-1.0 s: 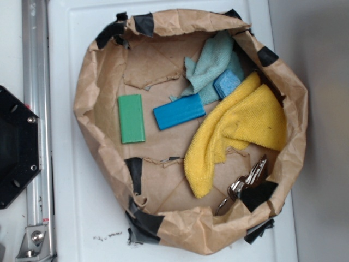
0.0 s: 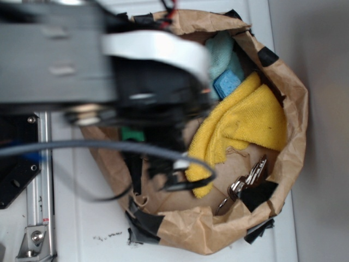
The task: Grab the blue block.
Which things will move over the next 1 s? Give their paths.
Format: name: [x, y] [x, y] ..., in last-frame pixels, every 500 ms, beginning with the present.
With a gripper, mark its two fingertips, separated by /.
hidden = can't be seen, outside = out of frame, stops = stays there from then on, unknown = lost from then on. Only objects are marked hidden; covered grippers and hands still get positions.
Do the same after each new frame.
blue block: hidden [179, 111] [184, 122]
black robot gripper: [170, 177]/[162, 101] [177, 153]/[171, 90] [193, 158]/[187, 99]

